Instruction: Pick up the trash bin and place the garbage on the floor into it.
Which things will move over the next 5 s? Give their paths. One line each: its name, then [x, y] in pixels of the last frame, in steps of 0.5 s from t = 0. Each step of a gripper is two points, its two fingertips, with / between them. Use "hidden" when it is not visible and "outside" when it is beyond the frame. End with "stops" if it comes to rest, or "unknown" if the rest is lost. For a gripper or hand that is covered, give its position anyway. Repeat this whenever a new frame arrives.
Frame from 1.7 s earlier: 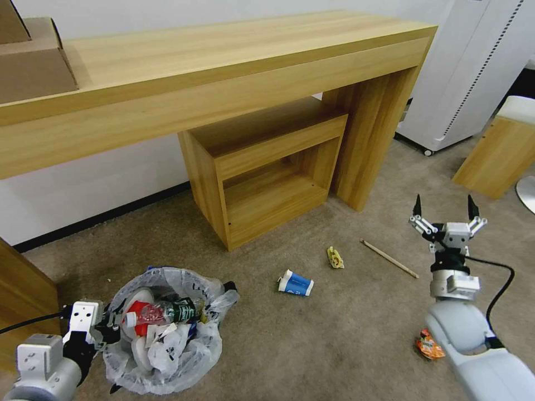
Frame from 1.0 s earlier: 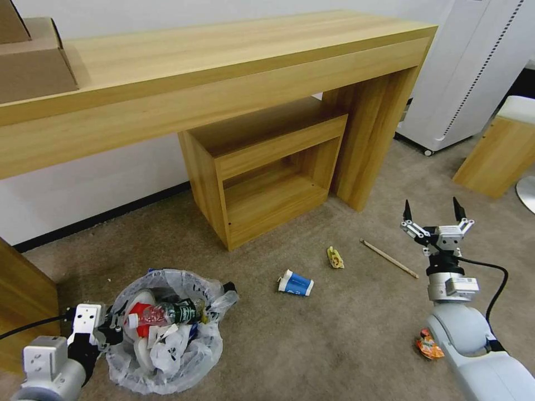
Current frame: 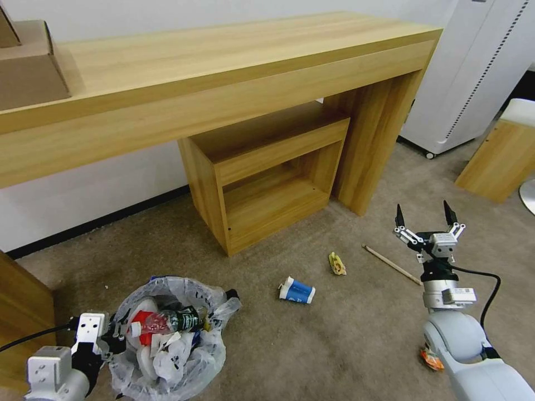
trash bin with plastic liner: [171, 339] [171, 342] [171, 344] [167, 349] [164, 353] [163, 357] [162, 360] [161, 363] [160, 365] stops
robot's left gripper: [128, 312]/[128, 312] [129, 313]/[129, 313] [127, 318]/[127, 318] [122, 323]/[122, 323] [120, 330]/[121, 330] [118, 333]/[118, 333] [118, 335]/[118, 335] [118, 339]/[118, 339] [119, 340]/[119, 340] [122, 341]/[122, 341] [124, 342]/[124, 342]
robot's right gripper: [446, 203]/[399, 206] [446, 196]/[399, 201] [377, 181]/[348, 202] [328, 215]/[319, 242] [323, 242]/[315, 268] [320, 255]/[310, 280] [309, 257]/[300, 282] [295, 273]/[288, 299] [297, 280]/[290, 306] [300, 282]/[292, 308] [291, 286]/[283, 312]

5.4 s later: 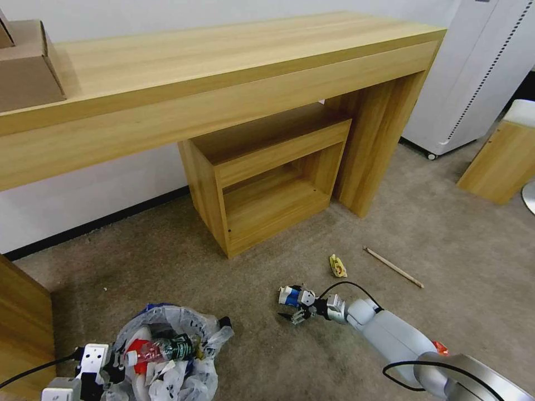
trash bin with plastic liner: [165, 367] [165, 367] [165, 364] [165, 358] [165, 353] [167, 350] [168, 350] [168, 353] [169, 355] stops
blue paper cup: [296, 297] [296, 297] [296, 282] [295, 256] [294, 230] [244, 240] [179, 282] [183, 316] [181, 323] [181, 327] [184, 329]
robot's left gripper: [124, 341]/[125, 341] [125, 341]/[125, 341] [124, 339]/[125, 339] [125, 334]/[125, 334] [121, 328]/[121, 328] [130, 326]/[130, 326] [125, 324]/[125, 324] [122, 324]/[122, 324] [127, 331]/[127, 331] [126, 336]/[126, 336] [131, 330]/[131, 330]
robot's right gripper: [288, 288]/[280, 313] [290, 287]/[286, 299] [286, 287]/[286, 287] [291, 274]/[291, 274] [300, 233]/[300, 233] [239, 192]/[239, 192] [173, 257]/[173, 257] [177, 301]/[177, 301] [171, 303]/[169, 308] [184, 272]/[175, 300] [257, 206]/[240, 238]

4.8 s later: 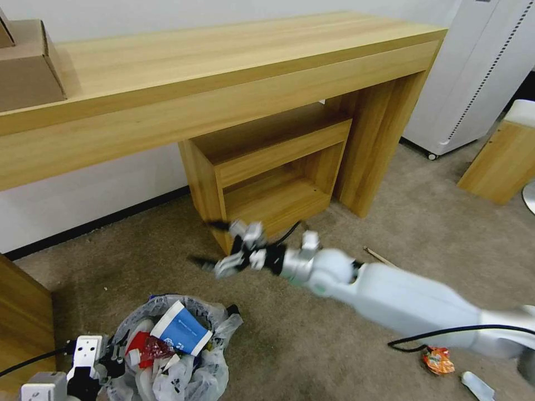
trash bin with plastic liner: [171, 357] [177, 354] [184, 352] [189, 351] [189, 354] [183, 350] [183, 352] [181, 352] [179, 353] [180, 356] [183, 357]
blue paper cup: [181, 329] [188, 330] [196, 330] [202, 332] [201, 335] [196, 331] [195, 333] [193, 333] [191, 333] [193, 336] [196, 337]
crumpled orange wrapper: [437, 358] [437, 358] [437, 358] [437, 358] [437, 358] [435, 355] [422, 345] [412, 337] [398, 328] [370, 311] [351, 302]
robot's left gripper: [127, 332]/[127, 332] [139, 328]/[140, 328] [146, 327]/[146, 327] [149, 319]/[150, 319] [153, 326]/[153, 326] [146, 320]/[146, 320] [145, 324]/[145, 324] [141, 323]/[142, 323] [141, 325]/[141, 325] [142, 327]/[143, 327] [145, 329]/[145, 329]
robot's right gripper: [213, 215]/[197, 250] [323, 201]/[300, 224] [388, 227]/[357, 240] [396, 236]/[365, 250] [385, 234]/[356, 250] [380, 235]/[352, 251] [377, 241]/[350, 258] [376, 242]/[348, 260] [374, 244]/[347, 261] [380, 245]/[352, 262] [389, 239]/[358, 254]

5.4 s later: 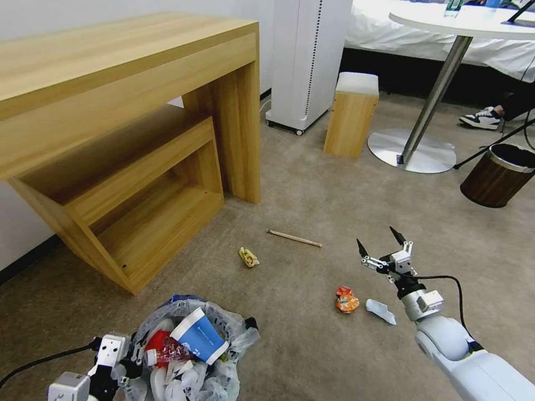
trash bin with plastic liner: [187, 358] [190, 361] [189, 363] [191, 365] [192, 366] [192, 367] [193, 368] [194, 370] [196, 371] [195, 372] [195, 376]
blue paper cup: [199, 337] [201, 340] [201, 342] [203, 345] [204, 347] [204, 348] [204, 349] [205, 351] [206, 351] [206, 352] [205, 356]
crumpled orange wrapper: [347, 300] [347, 300] [347, 301] [348, 308] [353, 326] [356, 338] stops
robot's left gripper: [148, 331]/[148, 331] [149, 334]/[149, 334] [148, 336]/[149, 336] [151, 338]/[151, 338] [153, 340]/[153, 340] [153, 339]/[153, 339] [153, 341]/[153, 341] [153, 342]/[154, 343] [155, 342]/[156, 342] [156, 342]/[156, 342] [155, 346]/[155, 346]
robot's right gripper: [391, 227]/[358, 240] [390, 228]/[356, 240] [385, 229]/[352, 241] [384, 229]/[350, 241] [384, 227]/[351, 240] [380, 228]/[348, 241] [378, 229]/[345, 242] [378, 229]/[345, 242] [380, 228]/[347, 241] [398, 220]/[362, 231] [402, 241]/[373, 258]

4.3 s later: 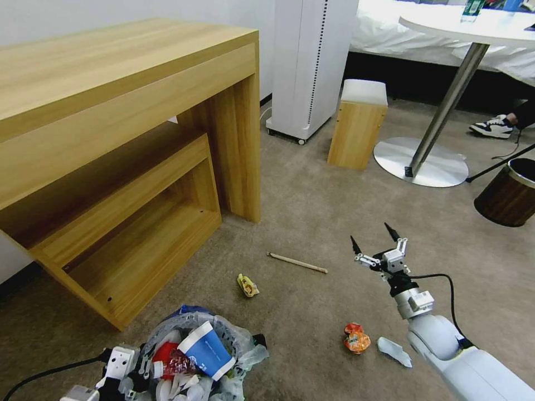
trash bin with plastic liner: [196, 371] [195, 374] [195, 378] [190, 380] [192, 380] [191, 381] stops
blue paper cup: [206, 351] [206, 355] [205, 358] [200, 360] stops
robot's left gripper: [155, 342]/[155, 342] [154, 342]/[155, 342] [154, 351]/[154, 351] [148, 356]/[149, 356] [150, 357]/[151, 357] [149, 361]/[149, 361] [146, 364]/[146, 364] [145, 366]/[145, 366] [144, 368]/[144, 368] [145, 369]/[145, 369] [145, 373]/[145, 373]
robot's right gripper: [386, 224]/[352, 237] [409, 223]/[374, 236] [393, 267]/[369, 286] [393, 282]/[379, 311] [387, 265]/[370, 292] [384, 279]/[366, 303] [378, 304]/[367, 330] [371, 301]/[359, 326] [362, 307]/[349, 332] [364, 310]/[351, 334] [369, 316]/[354, 339]

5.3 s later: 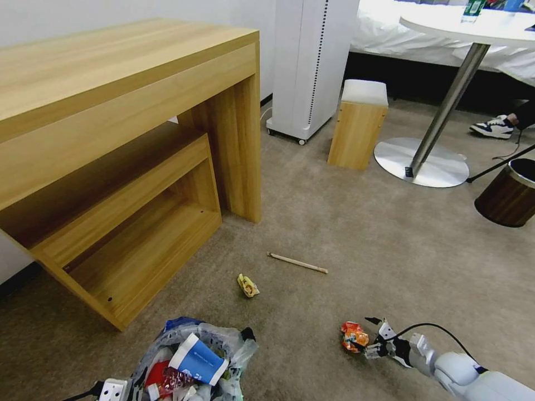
trash bin with plastic liner: [188, 383] [196, 376] [200, 368] [197, 373] [196, 374] [194, 374] [193, 377] [194, 379] [194, 382] [194, 381] [191, 375]
blue paper cup: [198, 360] [205, 357] [209, 348] [207, 354] [206, 356] [204, 357] [203, 359] [203, 362] [204, 365] [203, 364] [200, 357]
crumpled orange wrapper: [354, 338] [353, 337] [354, 341] [359, 341] [359, 341] [359, 341] [360, 342] [360, 342] [358, 340] [357, 339] [353, 311]
robot's left gripper: [145, 375]/[145, 375] [149, 357]/[149, 357] [152, 348]/[152, 348] [149, 353]/[150, 353] [149, 354]/[149, 354] [147, 353]/[147, 353] [146, 356]/[146, 356] [147, 360]/[147, 360] [147, 362]/[148, 362] [148, 361]/[149, 361] [144, 351]/[144, 352]
robot's right gripper: [367, 319]/[352, 342] [365, 318]/[350, 342] [362, 322]/[347, 346] [350, 318]/[338, 337] [351, 317]/[342, 331] [361, 319]/[346, 343] [366, 327]/[350, 351] [365, 330]/[349, 354] [360, 328]/[347, 347] [358, 329]/[347, 345] [354, 313]/[343, 328]

